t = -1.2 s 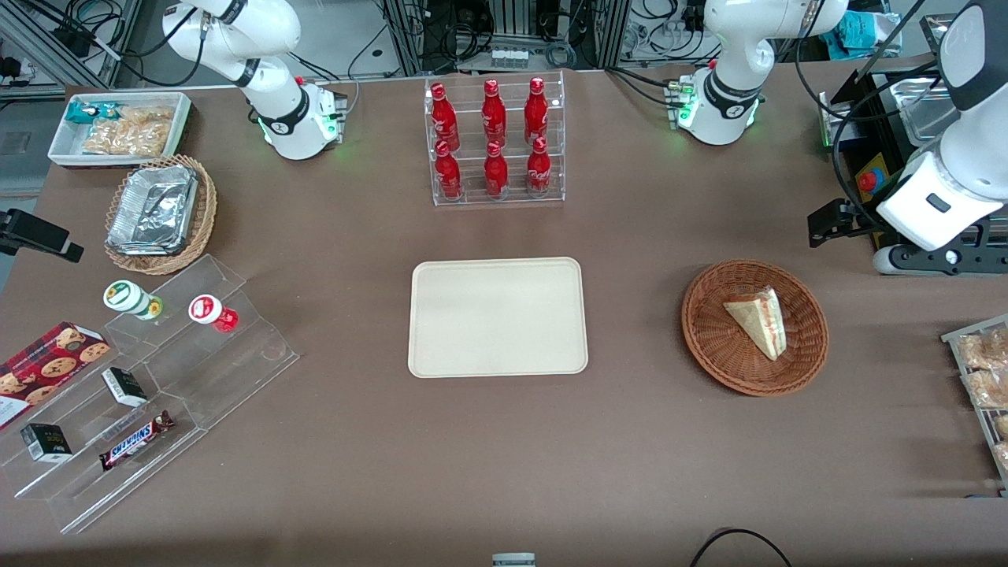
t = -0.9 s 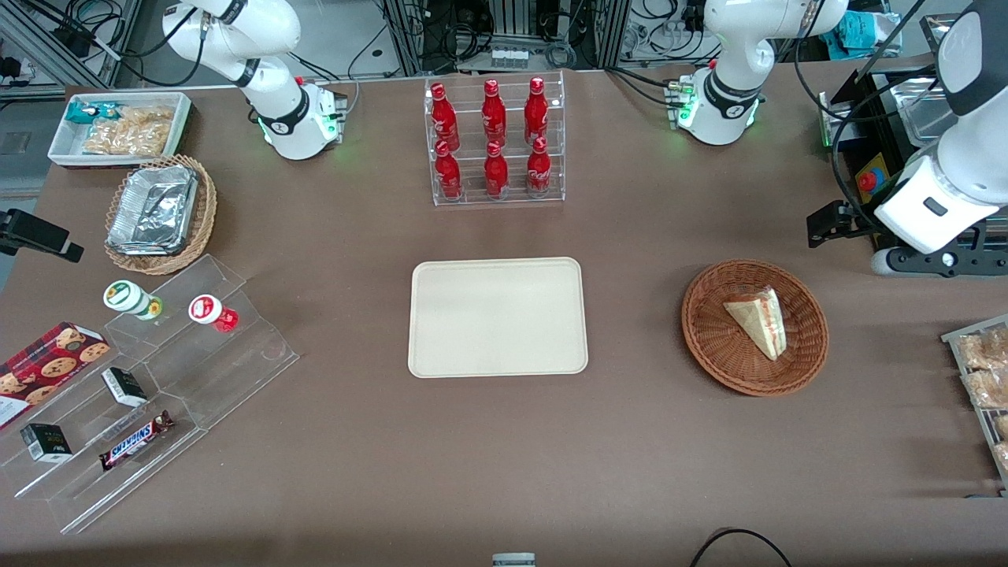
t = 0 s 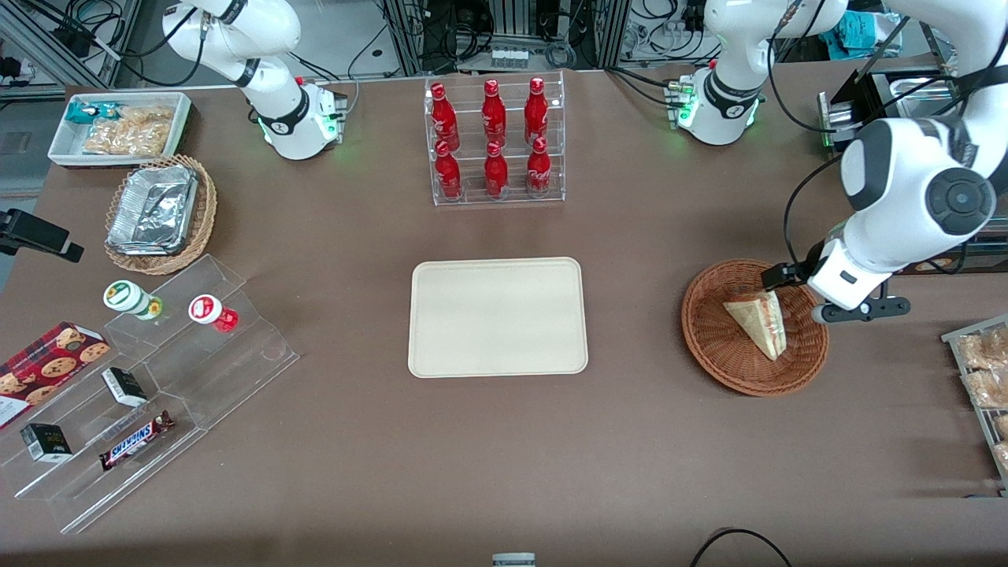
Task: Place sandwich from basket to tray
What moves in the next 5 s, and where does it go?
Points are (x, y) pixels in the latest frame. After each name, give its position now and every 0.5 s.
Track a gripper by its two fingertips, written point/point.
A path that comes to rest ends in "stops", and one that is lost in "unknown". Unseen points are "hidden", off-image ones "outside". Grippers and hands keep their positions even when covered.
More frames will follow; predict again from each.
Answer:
triangular sandwich: (759, 321) (759, 321) (759, 321) (759, 321) (760, 316) (694, 316) (611, 317) (527, 318) (503, 316) stops
gripper: (769, 287)/(817, 281) (762, 304)/(797, 281) (755, 319)/(781, 289) (751, 314)/(768, 293) (766, 304)/(771, 298) (702, 299)/(709, 296) (601, 309)/(608, 307) (521, 299)/(527, 297) (500, 292)/(506, 290) (489, 296)/(508, 291) (482, 294)/(524, 282)

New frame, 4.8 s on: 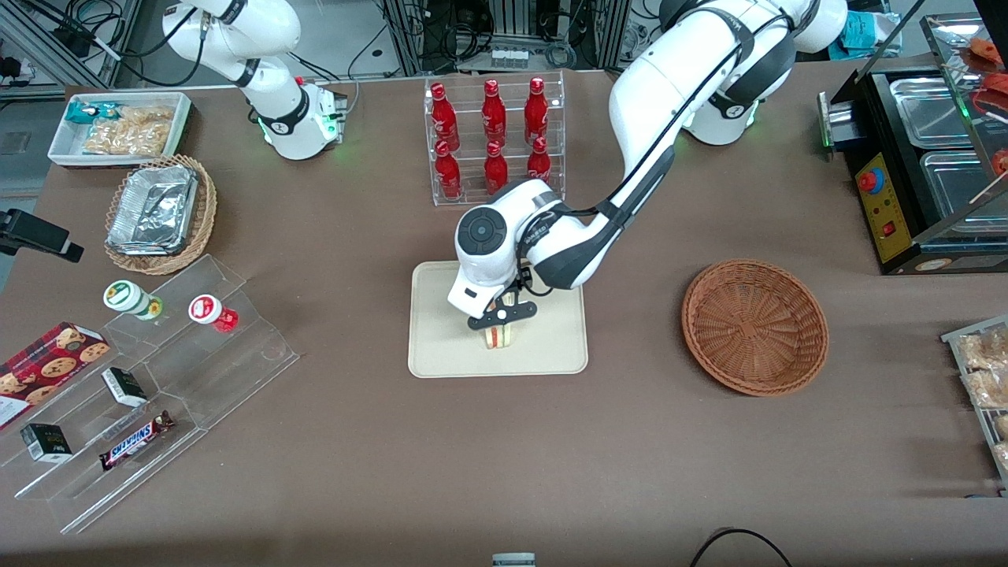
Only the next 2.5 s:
gripper: (481, 300)/(515, 291) (502, 297)/(546, 282) (577, 308)/(623, 292) (666, 269)/(718, 259) (750, 226)/(807, 226) (831, 214)/(894, 213)

